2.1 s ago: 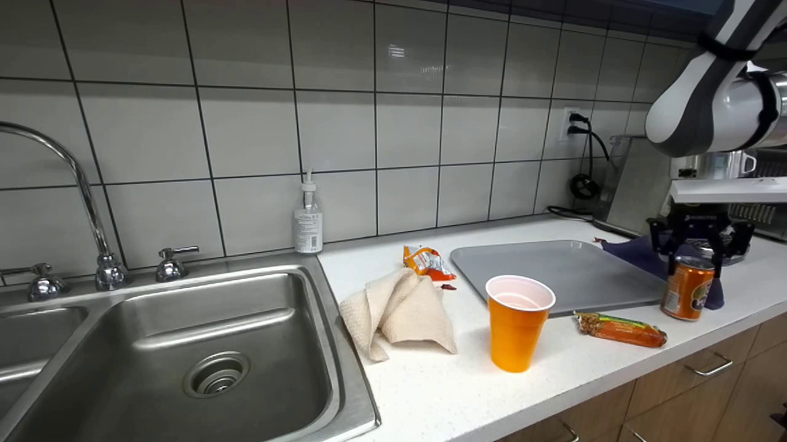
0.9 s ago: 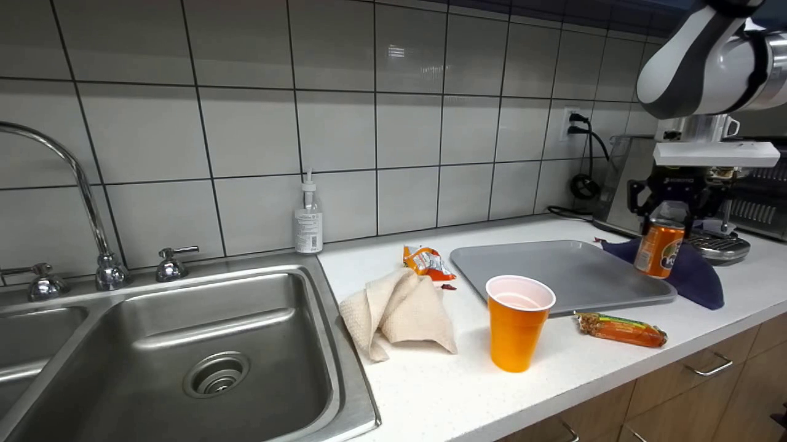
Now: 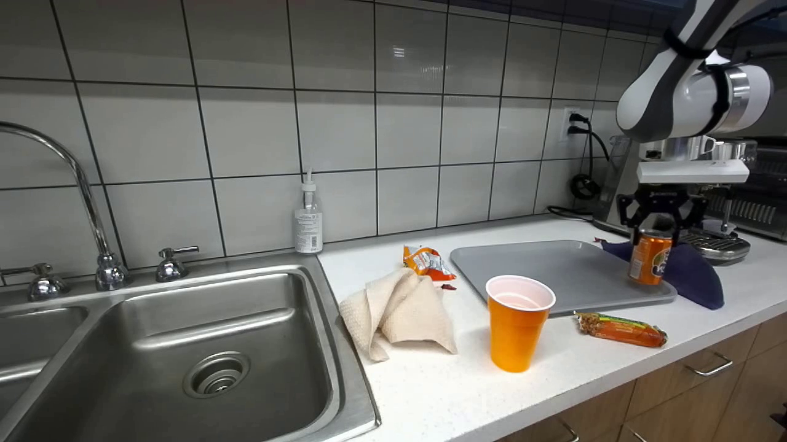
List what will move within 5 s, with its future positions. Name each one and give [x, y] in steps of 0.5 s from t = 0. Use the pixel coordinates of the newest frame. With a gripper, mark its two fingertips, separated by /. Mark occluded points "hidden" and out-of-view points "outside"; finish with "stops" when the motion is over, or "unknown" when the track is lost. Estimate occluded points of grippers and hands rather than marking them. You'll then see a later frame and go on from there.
gripper: [672, 245]/[637, 244] [672, 244]/[630, 243] [674, 238]/[625, 238] [664, 232]/[615, 231] [652, 231]/[603, 230] [647, 235]/[597, 234] [657, 245]/[605, 246] [668, 260]/[615, 264] [668, 273]/[621, 280] [664, 279]/[624, 291] [663, 292]/[631, 309]

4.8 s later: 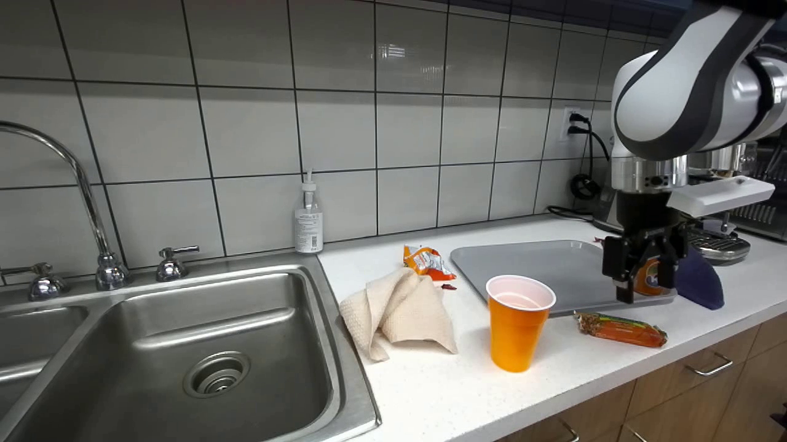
gripper: [663, 286]/[628, 302] [661, 298]/[632, 317] [652, 303]/[629, 326] [646, 308]/[628, 333] [640, 313]/[624, 338] [637, 319]/[622, 344] [631, 324]/[619, 345] [628, 332]/[622, 344] [628, 331]/[622, 343] [631, 327]/[624, 338] [629, 316]/[622, 327]

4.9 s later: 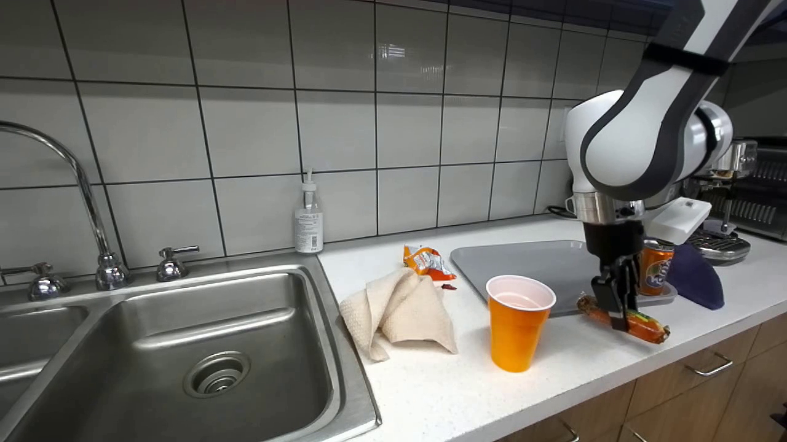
wrapped granola bar: [623, 319] [612, 304] [600, 289] [590, 276] [586, 272] [586, 276] [586, 279] stops
gripper: [630, 318]/[623, 330] [622, 304]/[614, 315] [608, 288]/[598, 297] [599, 274]/[587, 281] [596, 272]/[583, 278] [597, 277]/[584, 282] [598, 279]/[584, 285] [605, 271]/[576, 283] [601, 265]/[572, 277] [589, 254]/[560, 266] [577, 247]/[547, 259]

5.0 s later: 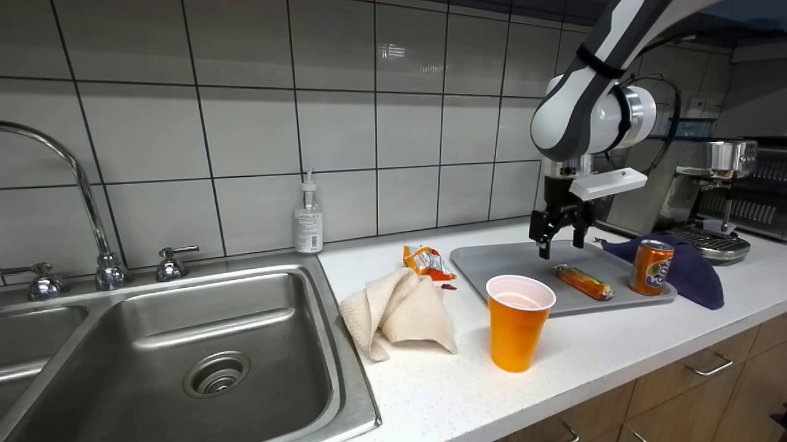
gripper: [577, 247]/[547, 259] [570, 243]/[540, 254] [570, 242]/[539, 254] [575, 240]/[542, 252] [575, 244]/[541, 257] [574, 251]/[540, 266] [573, 260]/[540, 276] [572, 264]/[542, 282] [573, 273]/[543, 291] [572, 285]/[547, 302] [564, 298]/[556, 304]

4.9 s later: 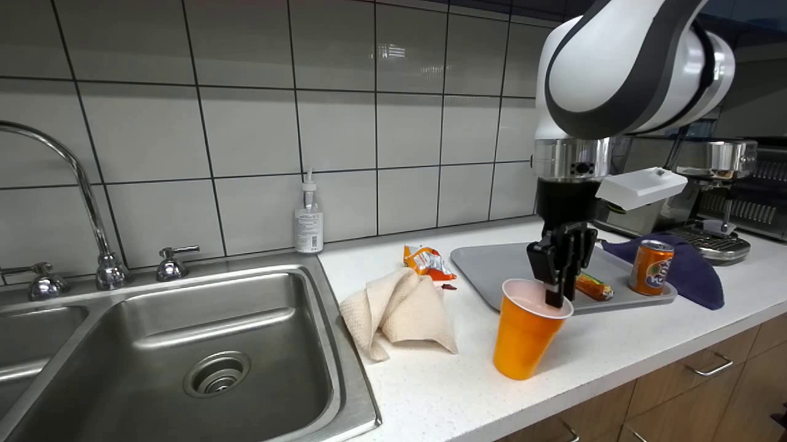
orange plastic cup: [529, 327] [532, 327] [525, 317] [507, 293] [499, 266] [514, 253] [531, 246] [542, 247] [555, 258] [561, 265] [562, 266]
gripper: [565, 297]/[554, 305] [558, 298]/[556, 299] [549, 290]/[547, 291] [529, 267]/[527, 267] [522, 244]/[520, 244] [538, 233]/[536, 233] [557, 228]/[555, 228] [568, 229]/[566, 229] [579, 240]/[577, 240] [585, 247]/[583, 247] [587, 250]/[585, 250]

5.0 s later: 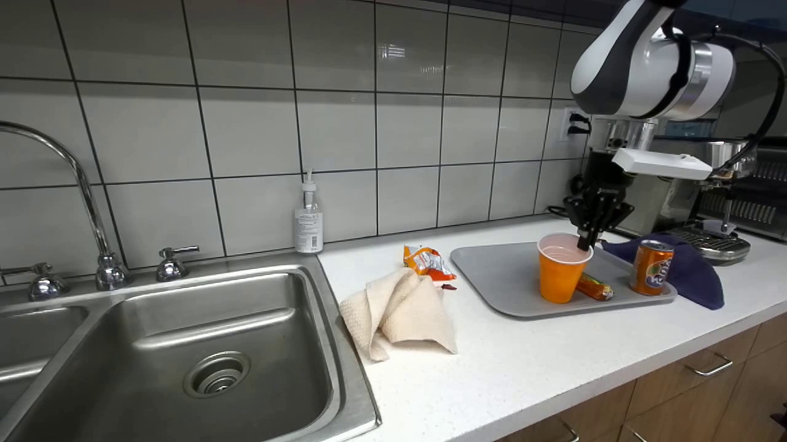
gripper: [587, 250]/[585, 250] [591, 250]/[578, 250] [601, 246]/[566, 244] [602, 239]/[563, 238] [593, 232]/[554, 231] [571, 224]/[535, 223] [552, 223]/[516, 223] [534, 227]/[501, 228] [518, 232]/[489, 237] stops

